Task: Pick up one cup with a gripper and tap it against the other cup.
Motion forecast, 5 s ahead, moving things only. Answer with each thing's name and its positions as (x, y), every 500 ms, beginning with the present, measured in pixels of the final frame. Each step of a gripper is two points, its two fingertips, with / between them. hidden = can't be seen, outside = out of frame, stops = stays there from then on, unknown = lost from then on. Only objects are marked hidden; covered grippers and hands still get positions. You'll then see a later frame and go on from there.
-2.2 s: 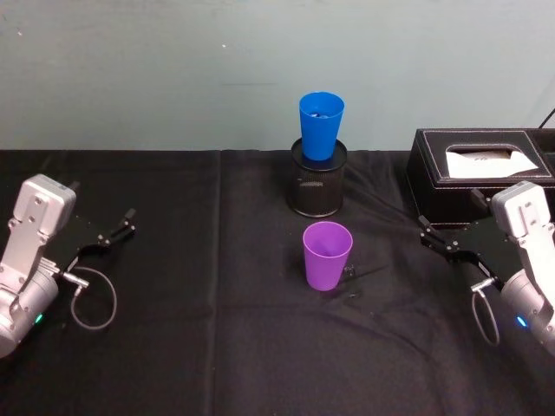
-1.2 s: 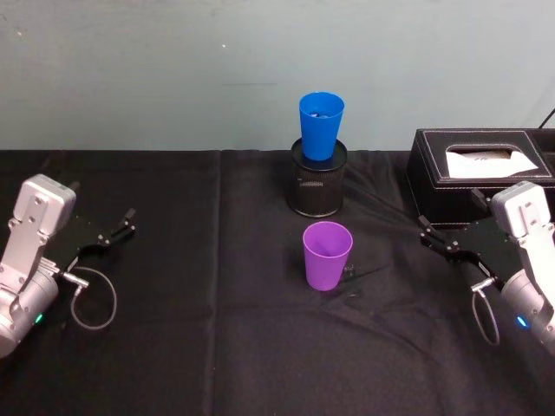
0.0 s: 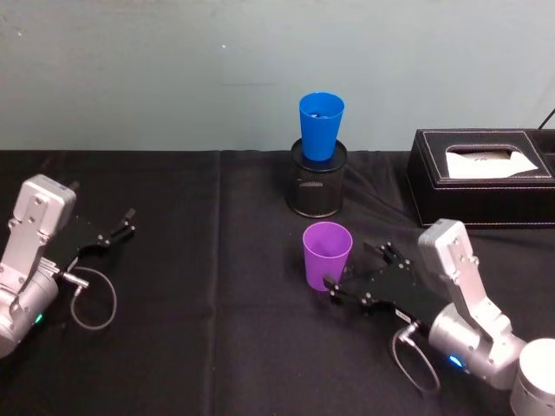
purple cup: (327, 255) (322, 246) (318, 245) (314, 245) (323, 219) (336, 199) stops
robot's right gripper: (327, 281)/(366, 246) (306, 258)/(345, 227) (294, 251)/(332, 222) (288, 245)/(322, 220) (295, 218)/(326, 195) (314, 188)/(346, 167) stops

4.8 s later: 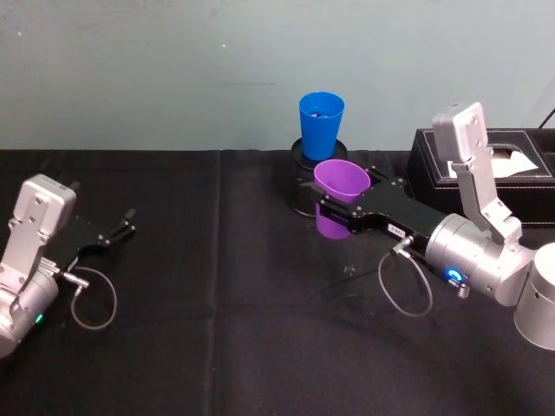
purple cup: (339, 198) (339, 198) (339, 198) (339, 198) (339, 198) (339, 198) (339, 198) (339, 198) (339, 198) (338, 190) (335, 170)
robot's right gripper: (315, 191)/(346, 170) (315, 191)/(346, 170) (315, 191)/(346, 170) (315, 191)/(346, 170) (315, 191)/(346, 170) (315, 191)/(346, 170) (315, 191)/(346, 170) (315, 191)/(346, 170) (315, 191)/(346, 170) (315, 183)/(346, 163) (313, 159)/(342, 143)

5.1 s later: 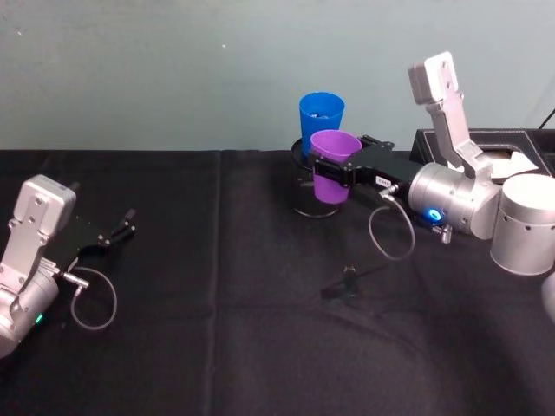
purple cup: (334, 166) (328, 153) (329, 148) stops
robot's right gripper: (311, 156)/(341, 140) (305, 144)/(334, 129) (305, 138)/(335, 124) stops

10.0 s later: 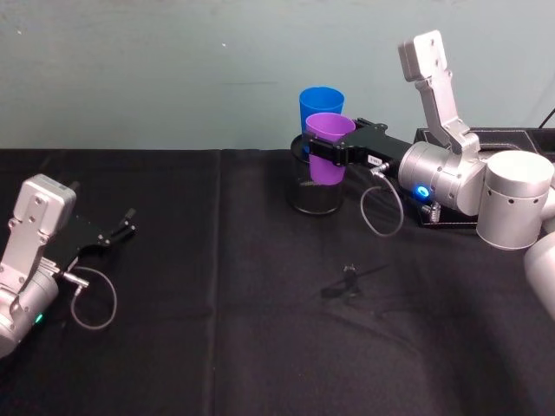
purple cup: (329, 148) (329, 148) (329, 148) (329, 148) (329, 148) (328, 153) (325, 183) (325, 225) (329, 249) (328, 255) (329, 257)
robot's right gripper: (306, 137)/(335, 123) (306, 137)/(335, 123) (306, 137)/(335, 123) (306, 137)/(335, 123) (306, 137)/(335, 123) (306, 138)/(335, 124) (301, 174)/(330, 156) (301, 225)/(330, 200) (306, 246)/(334, 223) (305, 252)/(332, 229) (302, 247)/(340, 218)

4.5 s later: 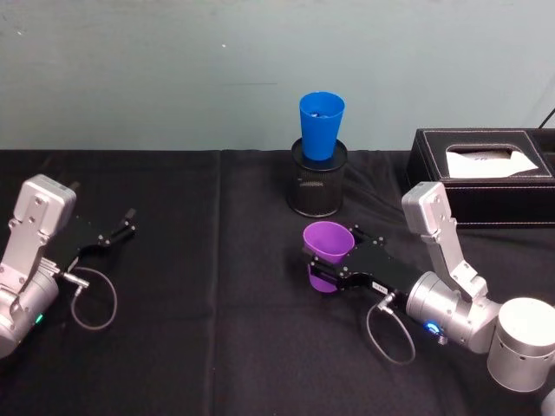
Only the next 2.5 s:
robot's right gripper: (305, 252)/(332, 229) (302, 247)/(340, 218) (356, 195)/(404, 174) (387, 208)/(438, 193) stops

